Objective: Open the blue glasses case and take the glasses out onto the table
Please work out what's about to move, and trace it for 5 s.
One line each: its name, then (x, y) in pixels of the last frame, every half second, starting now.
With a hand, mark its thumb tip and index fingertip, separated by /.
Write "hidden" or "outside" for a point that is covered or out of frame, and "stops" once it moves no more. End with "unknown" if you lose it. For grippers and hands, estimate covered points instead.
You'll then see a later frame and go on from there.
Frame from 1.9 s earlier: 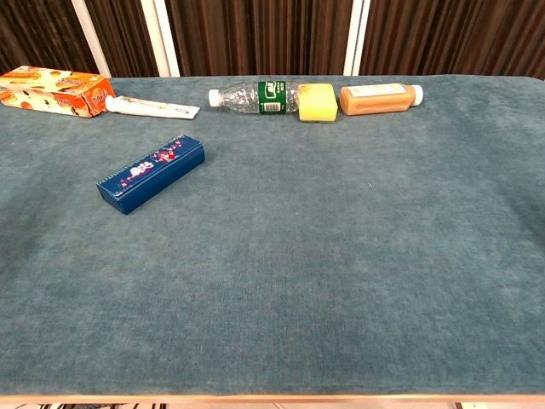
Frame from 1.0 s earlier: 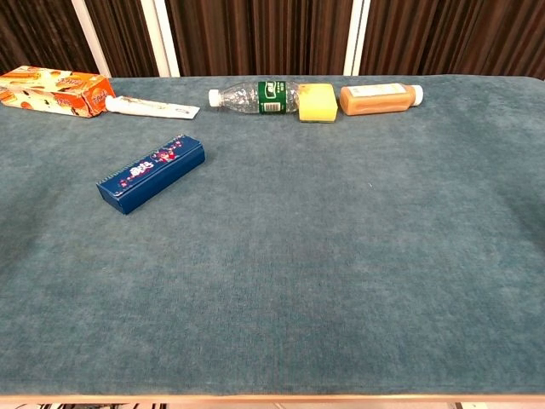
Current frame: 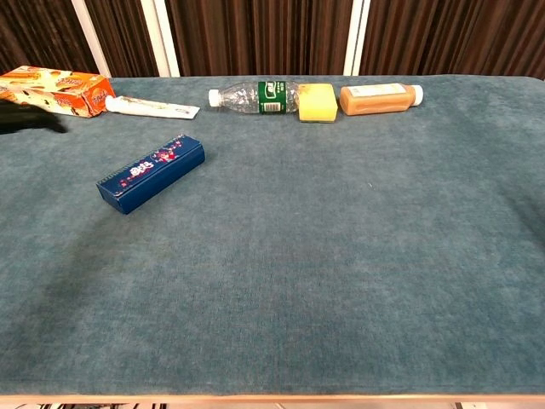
left robot hand: (0, 194)/(67, 130) (77, 213)/(154, 160) (86, 236)/(158, 190) (55, 232)/(129, 186) (24, 223)/(96, 179) (26, 218)/(94, 170) (49, 167)/(83, 120) (81, 156)/(98, 118) (98, 165)/(110, 135) (110, 172)/(119, 147) (115, 173)/(123, 150)

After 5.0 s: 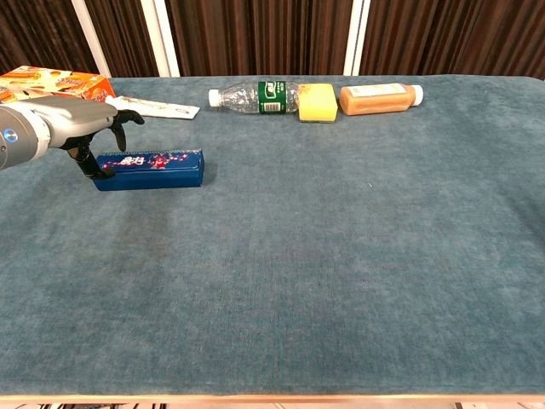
blue glasses case: (147, 170) (147, 170) (149, 170) (150, 169) (151, 164) (153, 160) (153, 162) (153, 163) (153, 164) (150, 166) (136, 178)
left robot hand: (115, 173)/(123, 150) (118, 175)/(125, 152) (119, 164)/(125, 153) (120, 157)/(123, 151) (118, 145)/(119, 137) (110, 142)/(109, 129) (114, 143)/(115, 120) (78, 142)/(106, 90) (63, 197)/(99, 156) (69, 214)/(104, 172) (60, 235)/(98, 194)

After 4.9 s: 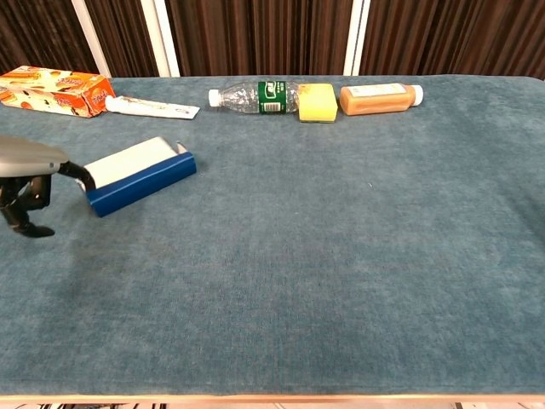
blue glasses case: (138, 176) (126, 190) (127, 203) (134, 209) (136, 210) (136, 210) (136, 210) (141, 208) (148, 202) (151, 195) (152, 191)
wire-rimmed glasses: hidden (145, 189) (153, 188) (159, 188) (160, 188) (160, 188) (160, 188) (164, 186) (167, 180) (166, 173) (165, 170)
left robot hand: (54, 233)/(92, 191) (82, 246)/(123, 208) (118, 244)/(154, 211) (144, 226)/(164, 205) (160, 213)/(163, 199) (174, 205)/(168, 192) (184, 193)/(200, 168) (193, 191)/(220, 153) (200, 179)/(221, 140) (200, 168)/(216, 130) (195, 162)/(209, 125)

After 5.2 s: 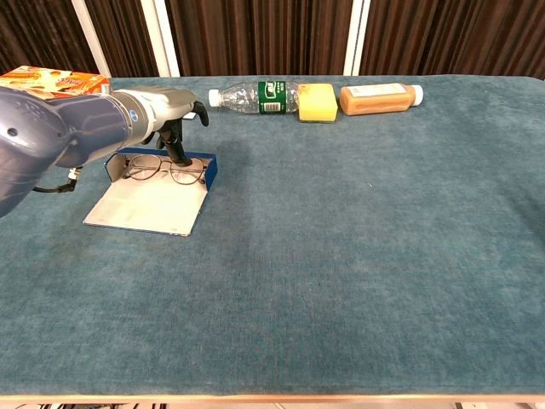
blue glasses case: (152, 191) (152, 191) (152, 191) (152, 191) (152, 191) (152, 191) (152, 190) (152, 185) (149, 176) (141, 179) (135, 181)
wire-rimmed glasses: (165, 170) (165, 170) (165, 170) (165, 170) (165, 170) (165, 170) (165, 168) (164, 160) (159, 150) (150, 153) (143, 157)
left robot hand: (192, 163)/(206, 125) (168, 153)/(180, 119) (147, 156)/(157, 130) (161, 157)/(169, 138) (164, 158)/(173, 144) (165, 159)/(171, 148) (166, 158)/(170, 150) (165, 150)/(168, 143) (159, 139)/(163, 131) (151, 141)/(156, 131) (145, 145)/(150, 134)

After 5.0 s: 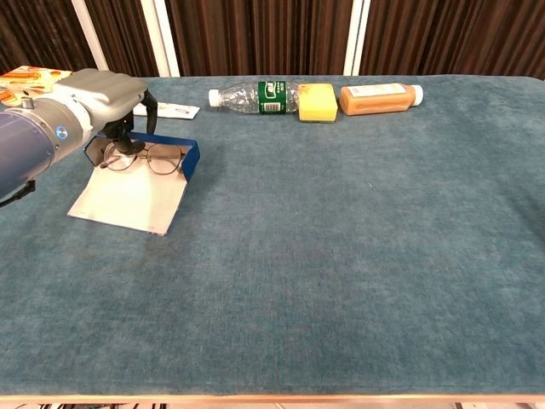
blue glasses case: (135, 181) (134, 179) (127, 176) stops
wire-rimmed glasses: (142, 158) (125, 182) (112, 211) stops
left robot hand: (145, 146)/(150, 135) (142, 141)/(147, 130) (132, 142)/(138, 125) (120, 149)/(127, 124) (111, 158)/(120, 132) (97, 180)/(104, 162) (98, 199)/(102, 185) (110, 205)/(113, 194) (116, 205)/(117, 196) (117, 205)/(117, 199) (117, 204)/(115, 202)

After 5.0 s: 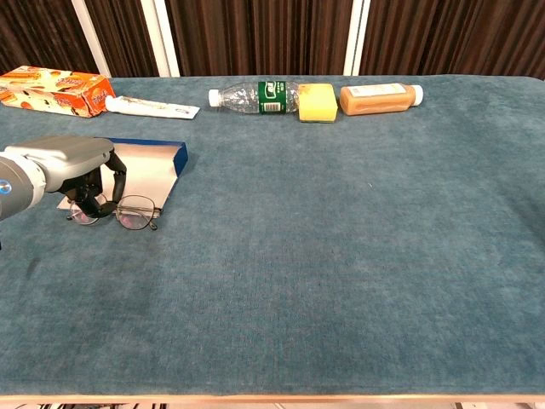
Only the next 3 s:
wire-rimmed glasses: (113, 210) (123, 195) (165, 177) (222, 189) (244, 205) stops
left robot hand: (117, 205)/(115, 203) (123, 191)/(121, 189) (163, 173)/(163, 171) (219, 184)/(219, 181) (244, 206)/(245, 193) (218, 192)/(233, 145) (59, 183)/(95, 70)

